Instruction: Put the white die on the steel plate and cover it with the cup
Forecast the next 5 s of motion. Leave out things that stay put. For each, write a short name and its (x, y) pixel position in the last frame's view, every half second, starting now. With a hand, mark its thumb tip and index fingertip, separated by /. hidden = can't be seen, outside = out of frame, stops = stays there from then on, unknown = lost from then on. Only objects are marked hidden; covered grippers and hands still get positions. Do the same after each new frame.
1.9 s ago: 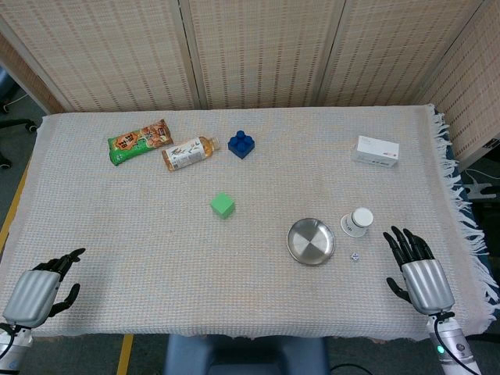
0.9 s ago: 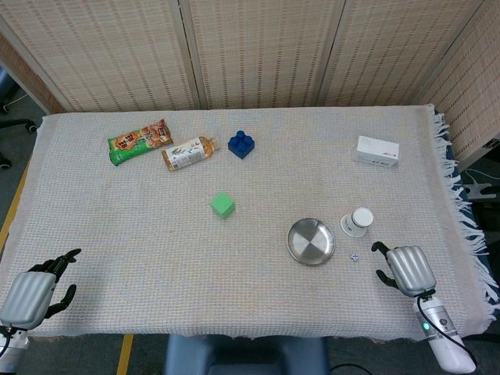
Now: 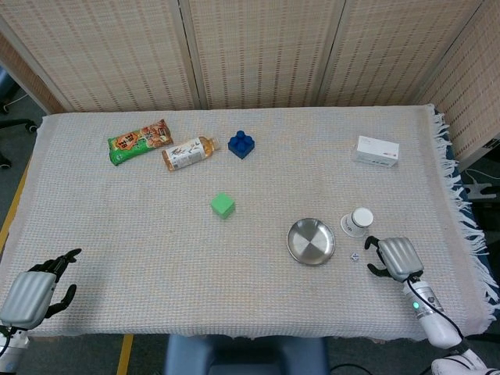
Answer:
white die: (355, 256) (355, 256) (355, 256) (355, 256) (355, 256) (355, 256) (355, 256) (353, 259) (338, 256) (321, 246) (315, 242)
right robot hand: (369, 265)/(366, 248) (363, 265)/(361, 252) (360, 263)/(358, 252) (358, 262)/(357, 252) (357, 261)/(358, 255) (356, 262)/(356, 255) (355, 262)/(354, 252) (353, 264)/(352, 254) (338, 262)/(337, 252) (322, 252)/(321, 242) (315, 247)/(314, 237)

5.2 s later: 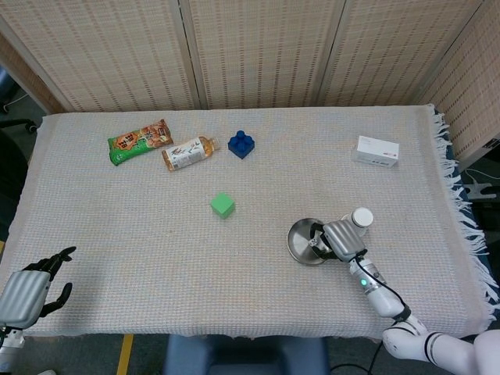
white die: (313, 242) (305, 250) (305, 250) (305, 250) (305, 250) (305, 250) (305, 250) (305, 250) (305, 250) (305, 250) hidden
white paper cup: (357, 223) (357, 223) hidden (357, 223) (357, 223) (357, 223) (357, 223) (356, 221) (346, 225) (322, 239) (310, 245)
right robot hand: (314, 247)/(312, 237) (318, 247)/(313, 232) (338, 235)/(332, 212) (356, 225)/(352, 187) (357, 224)/(352, 190) (356, 229)/(352, 193) (357, 230)/(352, 201) (356, 228)/(353, 206) (347, 232)/(345, 211) (325, 248)/(321, 225) (313, 254)/(307, 232)

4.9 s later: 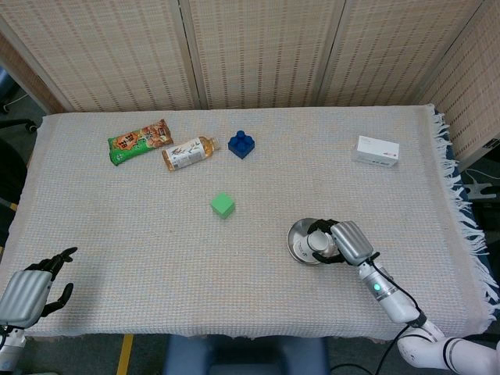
white paper cup: (311, 246) (308, 243) (310, 235) (309, 242) (309, 242) (314, 235) (312, 238) (311, 239) (312, 242) (315, 240) (316, 244)
right robot hand: (314, 254)/(309, 232) (307, 252)/(302, 232) (310, 243)/(305, 224) (308, 250)/(304, 230) (306, 250)/(303, 231) (312, 245)/(309, 224) (311, 247)/(307, 226) (310, 248)/(306, 228) (311, 250)/(307, 230) (313, 249)/(309, 226) (316, 259)/(307, 219)

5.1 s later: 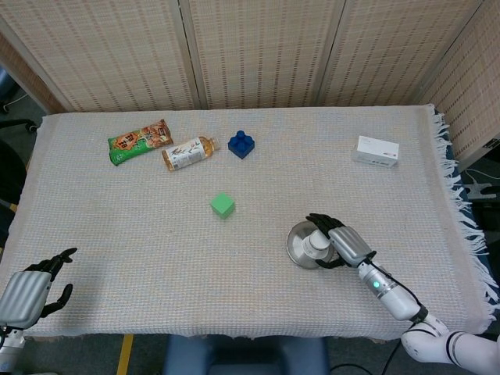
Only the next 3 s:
white paper cup: (316, 245) (316, 245) (316, 245) (316, 244) (343, 237) (359, 235) (357, 240)
right robot hand: (316, 261)/(306, 217) (320, 257)/(311, 214) (318, 255)/(310, 221) (317, 252)/(314, 231) (343, 244)/(343, 223) (361, 242)/(361, 213) (364, 247)/(362, 207)

